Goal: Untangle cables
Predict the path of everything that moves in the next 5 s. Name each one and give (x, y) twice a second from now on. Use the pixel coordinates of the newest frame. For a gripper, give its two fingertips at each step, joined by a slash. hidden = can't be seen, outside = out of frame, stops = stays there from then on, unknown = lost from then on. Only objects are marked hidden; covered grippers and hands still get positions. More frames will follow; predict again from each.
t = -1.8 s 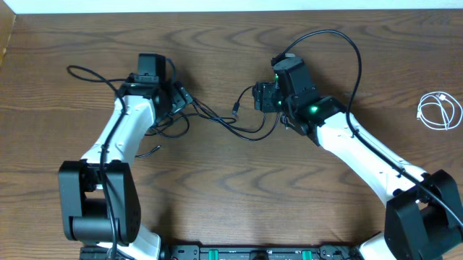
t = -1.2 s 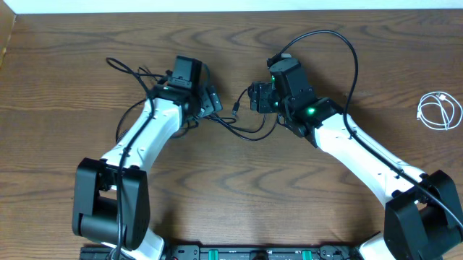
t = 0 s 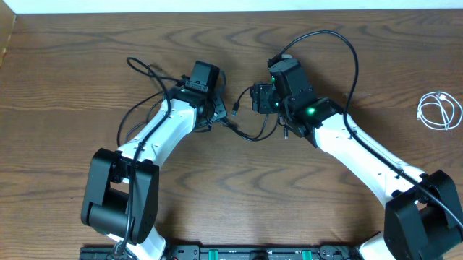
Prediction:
short black cable: (194, 113) (199, 113) (208, 116) (209, 116) (210, 116) (211, 116) (215, 114) (212, 115) (206, 115) (197, 118) (196, 119)
long black cable: (205, 113) (210, 112) (224, 112) (226, 112) (227, 111) (229, 111) (236, 108) (247, 99) (258, 89) (266, 93) (273, 97)
robot's left gripper: (213, 111)/(215, 111) (213, 109)/(214, 109) (219, 106)/(221, 106) (223, 106)/(224, 106) (223, 106)/(224, 106) (222, 106)/(223, 106) (222, 105)/(223, 105) (192, 110)/(193, 110) (168, 112)/(169, 111) (154, 115)/(155, 114) (158, 112)/(159, 111)
robot's right gripper: (252, 91)/(273, 90) (246, 97)/(261, 96) (226, 101)/(246, 98) (226, 111)/(241, 108) (223, 116)/(240, 111) (221, 108)/(232, 105) (236, 86)/(236, 86) (278, 47)/(278, 47) (340, 60)/(340, 60) (369, 70)/(369, 70) (370, 76)/(370, 76)

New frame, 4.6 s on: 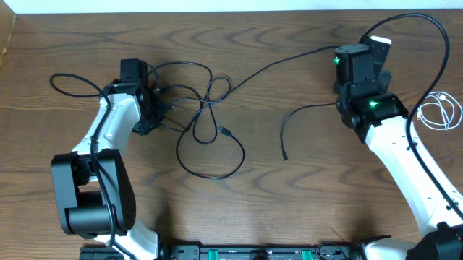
short black cable: (195, 119) (197, 119) (197, 117) (185, 118) (184, 118) (198, 117) (203, 118) (208, 118) (213, 119) stops
long black cable: (268, 95) (275, 97) (280, 107) (275, 116) (260, 117) (265, 109) (262, 109) (260, 109) (258, 108) (261, 108) (263, 107)
robot's left gripper: (154, 115)/(155, 114) (158, 112)/(159, 111) (158, 112)/(159, 112) (142, 117)/(142, 116) (143, 116)/(144, 115) (174, 101)/(175, 101) (196, 100)/(197, 99) (216, 100)/(217, 100) (217, 100)/(218, 100) (217, 100)/(218, 101) (213, 99)/(223, 103)
robot's right gripper: (365, 70)/(365, 70) (374, 80)/(374, 80) (391, 94)/(391, 94) (391, 109)/(391, 109) (353, 111)/(353, 111) (328, 106)/(342, 114) (319, 105)/(340, 115) (299, 91)/(318, 94) (268, 91)/(291, 86) (283, 88)/(313, 96) (280, 90)/(310, 99)

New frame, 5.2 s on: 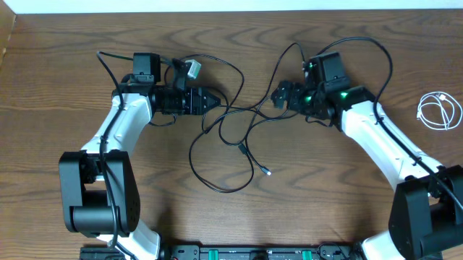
robot's left gripper: (209, 98)/(220, 101) (184, 103)/(198, 98) stops
robot's right gripper: (272, 96)/(301, 105) (275, 113)/(303, 129) (265, 84)/(289, 98) (221, 79)/(239, 86) (213, 87)/(226, 91) (218, 123)/(231, 126) (234, 124)/(246, 126) (232, 114)/(243, 117) (228, 108)/(239, 118) (235, 107)/(243, 113) (232, 63)/(257, 86)

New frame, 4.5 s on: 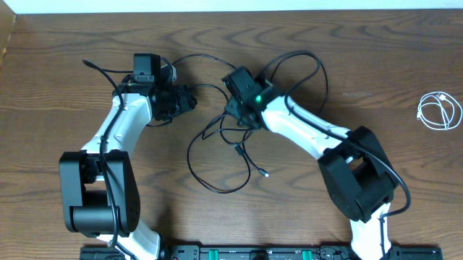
long black cable: (268, 110) (268, 110) (268, 110) (268, 110) (268, 110) (268, 109) (268, 109) (268, 109) (268, 109) (268, 107) (259, 91)
robot's right gripper: (235, 107)/(243, 113) (232, 63)/(257, 86) (213, 90)/(241, 111) (225, 95)/(239, 127) (231, 101)/(241, 132) (230, 100)/(239, 130) (232, 102)/(241, 131) (235, 107)/(244, 135) (240, 122)/(240, 122) (247, 119)/(247, 119) (233, 84)/(233, 84)

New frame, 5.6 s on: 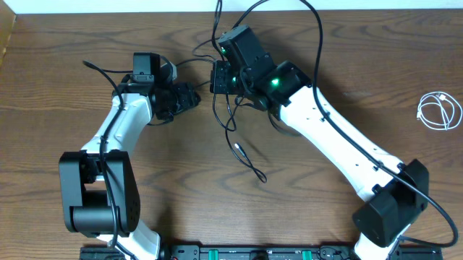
short black cable: (218, 105) (218, 104) (219, 103) (221, 103) (224, 103) (227, 103) (224, 102) (221, 102) (207, 103) (178, 98) (160, 96)
long black cable: (237, 76) (229, 73) (229, 71) (231, 70) (231, 68) (230, 67) (227, 66) (224, 66) (230, 69) (233, 69) (242, 70)
robot's left gripper: (182, 101)/(200, 95) (200, 98)/(216, 93) (206, 98)/(221, 93) (217, 100)/(228, 94) (234, 107)/(245, 102) (235, 113)/(245, 98) (238, 109)/(243, 91) (238, 100)/(239, 98) (200, 113)/(201, 112) (166, 113)/(167, 112) (150, 117)/(150, 116)
robot's right gripper: (217, 76)/(217, 76) (211, 78)/(211, 78) (213, 69)/(213, 69) (208, 64)/(208, 64) (207, 62)/(207, 62) (207, 61)/(207, 61) (204, 59)/(204, 59) (203, 60)/(203, 60) (215, 66)/(215, 66) (221, 63)/(221, 63) (239, 50)/(239, 50)

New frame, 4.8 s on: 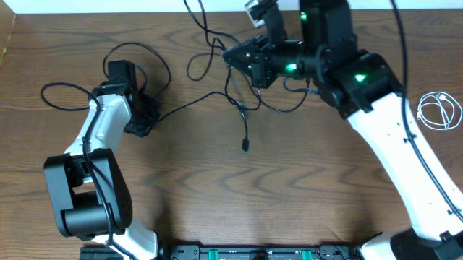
short black cable: (161, 95) (157, 97) (154, 99) (156, 104) (158, 108) stops
long black cable: (234, 69) (254, 72) (270, 75) (272, 81) (274, 87) (275, 98) (278, 107) (282, 115) (285, 117) stops
robot's left gripper: (153, 116)/(153, 115) (145, 120)/(146, 119) (139, 122)/(140, 120) stops
robot's right gripper: (228, 56)/(228, 56) (262, 47)/(262, 47) (286, 54)/(286, 54) (292, 60)/(292, 60) (284, 61)/(284, 61) (286, 72)/(286, 72) (297, 88)/(297, 88) (299, 98)/(310, 98) (296, 93)/(328, 101) (297, 98)/(322, 106) (302, 99)/(311, 103)

